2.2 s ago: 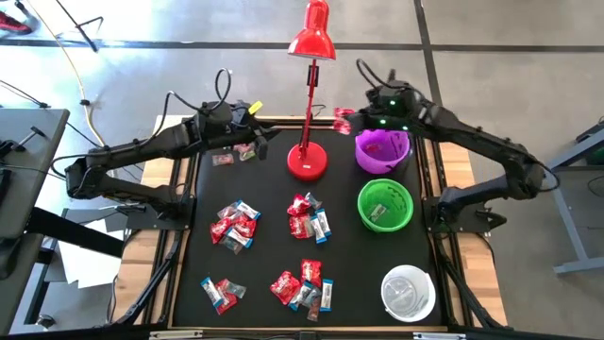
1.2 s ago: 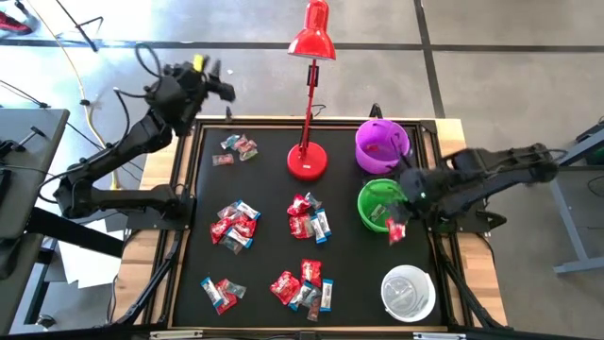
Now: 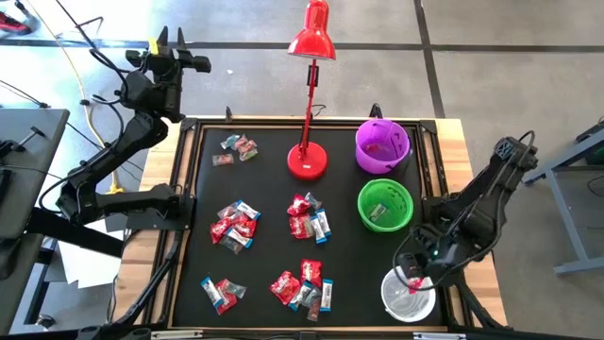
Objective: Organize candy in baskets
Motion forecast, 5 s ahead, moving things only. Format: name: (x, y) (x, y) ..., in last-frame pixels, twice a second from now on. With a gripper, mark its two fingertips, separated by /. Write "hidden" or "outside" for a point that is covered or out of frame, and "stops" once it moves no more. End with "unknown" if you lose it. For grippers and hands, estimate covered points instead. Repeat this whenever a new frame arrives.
red candy packet: (414, 281) (415, 290) (415, 298) (408, 299) (400, 297) stops
left gripper: (180, 26)/(166, 25) (182, 27)/(168, 25) (182, 25)/(168, 24) (182, 23)/(168, 21) (196, 52)/(185, 48) (231, 125)/(225, 115) (225, 158)/(224, 145) (225, 165)/(225, 151) (224, 165)/(224, 152) (225, 163)/(225, 153) (229, 161)/(229, 155)
right gripper: (416, 279)/(412, 277) (417, 287)/(413, 285) (416, 295)/(412, 293) (413, 299)/(405, 292) (409, 286)/(397, 272) (408, 256)/(399, 237) (395, 224)/(393, 206) (394, 208)/(397, 194) (394, 194)/(401, 185) stops

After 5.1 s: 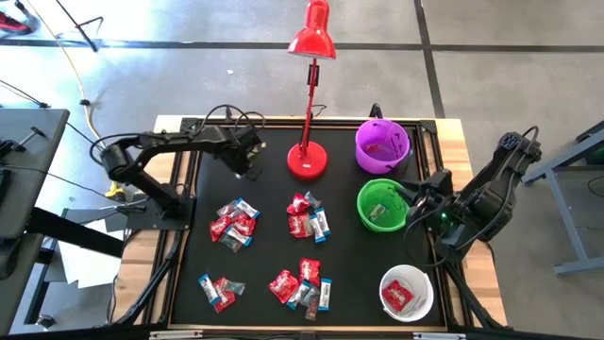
pink candy in clear wrapper: hidden (274, 148) (261, 86) (273, 70) (299, 80) (310, 104) (316, 118) (318, 122) stops
left gripper: (229, 161)/(229, 156) (273, 150)/(271, 146) (262, 91)/(260, 87) (274, 74)/(272, 71) (300, 83)/(298, 80) (310, 109)/(309, 105) (316, 123)/(315, 119) (318, 125)/(317, 122) stops
right gripper: (395, 190)/(401, 181) (397, 170)/(404, 151) (409, 147)/(415, 130) (404, 131)/(410, 116) (394, 119)/(398, 108) (359, 118)/(359, 105) (335, 118)/(332, 107) (329, 115)/(327, 105) (328, 115)/(327, 106) (325, 118)/(325, 110) (324, 120)/(324, 113)

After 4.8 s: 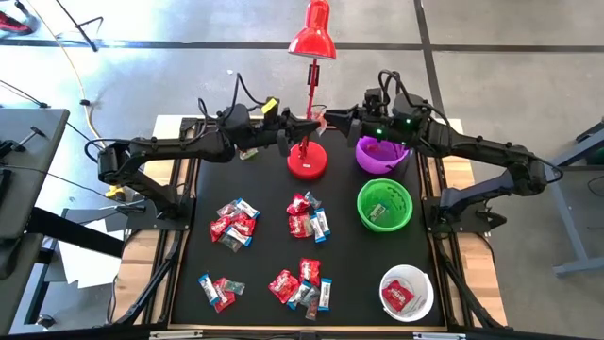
pink candy in clear wrapper: (320, 122) (320, 124) (320, 124) (321, 125) (322, 126) (339, 131) (355, 137) (369, 143) (374, 146) hidden hidden
left gripper: (321, 126)/(320, 122) (321, 127)/(320, 124) (321, 127)/(320, 123) (323, 129)/(322, 124) (324, 129)/(321, 123) (321, 133)/(319, 126) (319, 137)/(317, 129) (315, 133)/(314, 125) (302, 133)/(299, 125) (280, 147)/(275, 138) (264, 154)/(261, 142)
right gripper: (325, 119)/(324, 111) (323, 122)/(324, 114) (321, 124)/(323, 117) (321, 123)/(322, 118) (321, 121)/(322, 117) (337, 129)/(337, 125) (353, 138)/(352, 134) (367, 145)/(364, 140) (371, 151)/(366, 143) (371, 156)/(363, 145) (370, 157)/(361, 145)

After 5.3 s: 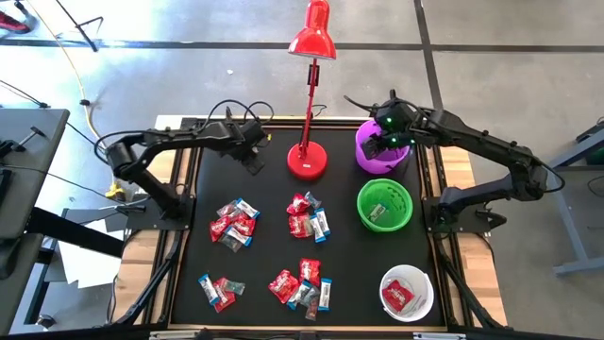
green candy in clear wrapper: hidden hidden hidden hidden hidden (279, 126) (299, 125) (309, 129) (312, 130) stops
left gripper: (255, 159)/(253, 144) (250, 159)/(248, 148) (249, 156)/(248, 151) (253, 155)/(252, 151) (270, 144)/(269, 141) (288, 134)/(286, 130) (307, 134)/(306, 131) (317, 138)/(316, 135) (321, 139)/(319, 135) stops
right gripper: (369, 158)/(361, 145) (368, 158)/(360, 144) (367, 158)/(359, 144) (367, 158)/(359, 144) (345, 145)/(341, 134) (323, 133)/(324, 125) (322, 131)/(323, 122) (321, 134)/(321, 122) (319, 137)/(318, 123) stops

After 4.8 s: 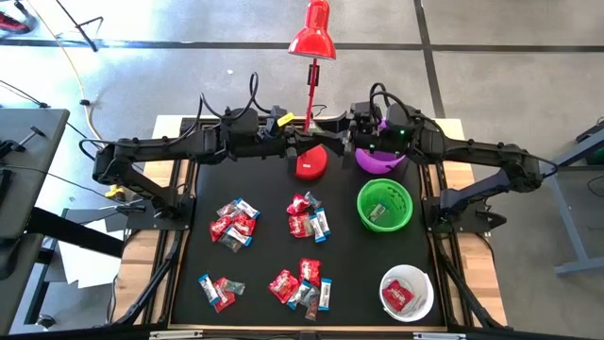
green candy in clear wrapper: (315, 129) (316, 130) (322, 130) (349, 128) (371, 133) (375, 137) hidden hidden hidden (383, 154) (383, 154)
left gripper: (323, 141)/(321, 136) (321, 145)/(319, 138) (318, 149)/(315, 140) (307, 152)/(305, 143) (300, 142)/(296, 133) (289, 139)/(286, 131) (265, 144)/(261, 134) (251, 148)/(246, 137) (247, 148)/(242, 137) stops
right gripper: (316, 135)/(315, 122) (315, 132)/(315, 124) (320, 131)/(321, 127) (347, 132)/(347, 128) (369, 136)/(367, 133) (373, 141)/(368, 135) (370, 155)/(361, 145) (368, 163)/(357, 151) stops

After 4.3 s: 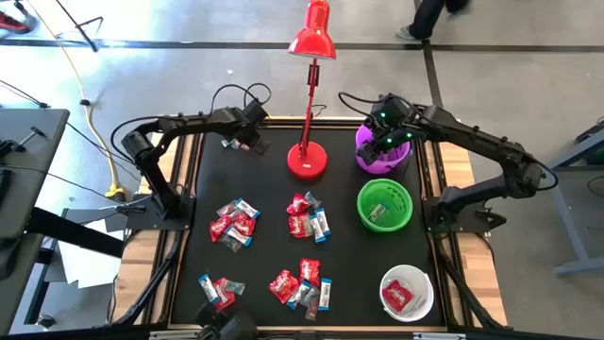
pink candy in clear wrapper: (245, 145) (245, 145) (245, 145) (245, 145) hidden hidden (301, 121) (306, 121) stops
left gripper: (244, 148)/(240, 138) (244, 148)/(241, 139) (244, 147)/(242, 141) (246, 146)/(244, 141) (255, 142)/(253, 138) (277, 133)/(276, 129) (305, 122)/(304, 118) (309, 122)/(308, 118) (309, 122)/(308, 118) (310, 123)/(309, 119) (311, 126)/(309, 118)
right gripper: (368, 164)/(356, 152) (368, 164)/(356, 152) (368, 164)/(356, 152) (368, 164)/(356, 151) (365, 161)/(354, 148) (348, 146)/(342, 133) (321, 125)/(324, 113) (314, 122)/(317, 112) (309, 122)/(312, 112) (308, 121)/(310, 115) (308, 121)/(310, 117)

